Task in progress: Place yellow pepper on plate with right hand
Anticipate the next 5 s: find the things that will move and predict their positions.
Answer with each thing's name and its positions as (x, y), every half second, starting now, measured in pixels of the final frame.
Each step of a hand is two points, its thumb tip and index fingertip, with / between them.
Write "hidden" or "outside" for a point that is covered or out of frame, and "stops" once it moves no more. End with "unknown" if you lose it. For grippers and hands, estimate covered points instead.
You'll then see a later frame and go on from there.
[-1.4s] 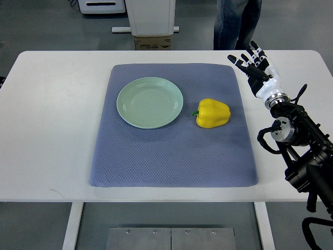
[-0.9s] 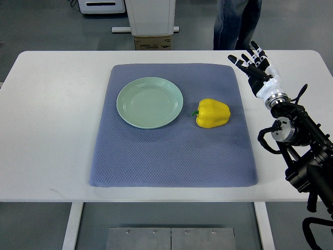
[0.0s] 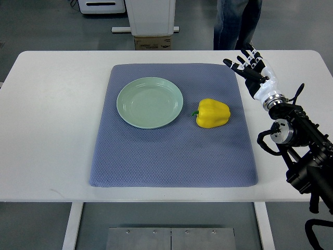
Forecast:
yellow bell pepper: (213, 113) (213, 113) (213, 113) (213, 113) (213, 113) (213, 113) (212, 114) (211, 114) (208, 97) (174, 85) (158, 95)
right robot hand: (224, 60)/(247, 44) (217, 62)/(241, 43) (210, 70)/(233, 44) (205, 93)/(219, 53) (203, 115)/(202, 70) (204, 122)/(203, 79) (202, 128)/(201, 85) (202, 124)/(199, 97) (198, 105)/(196, 80) (163, 94)/(160, 68) (147, 104)/(145, 79)

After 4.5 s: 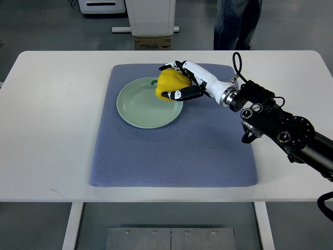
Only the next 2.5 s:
yellow bell pepper: (173, 85) (158, 95) (162, 99) (164, 102) stops
right robot hand: (162, 94)/(159, 68) (147, 104)/(145, 79) (151, 109)/(148, 84) (161, 104)/(164, 79) (181, 86)/(198, 61) (199, 68)/(229, 44)

